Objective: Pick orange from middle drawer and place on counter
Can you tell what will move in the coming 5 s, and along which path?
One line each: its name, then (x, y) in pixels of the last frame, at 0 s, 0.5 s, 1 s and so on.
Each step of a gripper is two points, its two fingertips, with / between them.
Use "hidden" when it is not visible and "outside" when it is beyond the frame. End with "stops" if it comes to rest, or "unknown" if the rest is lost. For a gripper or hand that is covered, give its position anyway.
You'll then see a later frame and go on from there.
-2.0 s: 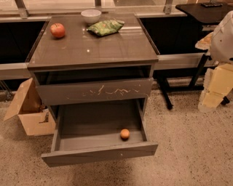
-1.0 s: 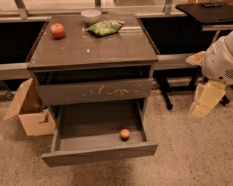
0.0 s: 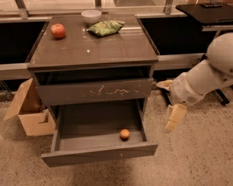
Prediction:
robot gripper: (157, 85)/(166, 132) (145, 92)/(155, 135) (135, 100)/(142, 140) (135, 102)/(141, 141) (132, 106)/(137, 143) (129, 109)/(134, 143) (127, 111)/(131, 142) (126, 110)/(129, 142) (125, 110)/(129, 141) (124, 112)/(128, 141) (123, 116)/(126, 139)

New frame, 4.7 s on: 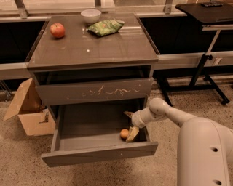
orange: (125, 134) (125, 131) (125, 129) (127, 125) (131, 121) (134, 114) (139, 99) (142, 90) (138, 78) (130, 57) (126, 43)
robot gripper: (124, 113)/(128, 142) (123, 118)/(125, 138) (122, 123)/(122, 133) (124, 119)/(125, 130) (127, 115)/(128, 127) (131, 107)/(132, 121) (135, 91)/(137, 106) (138, 82)/(139, 99) (134, 70)/(135, 86) (125, 48)/(127, 66) (121, 34)/(124, 53)

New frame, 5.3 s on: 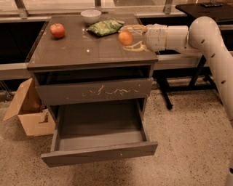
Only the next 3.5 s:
orange: (126, 38) (122, 33) (122, 29) (121, 32) (121, 36) (121, 39) (122, 40) (119, 43)
robot gripper: (120, 29)/(124, 48) (119, 23)/(119, 41) (119, 20)/(118, 36) (119, 24)/(117, 39) (119, 28)/(117, 42) (119, 31)/(117, 44) (120, 32)/(117, 45) (125, 25)/(118, 51)

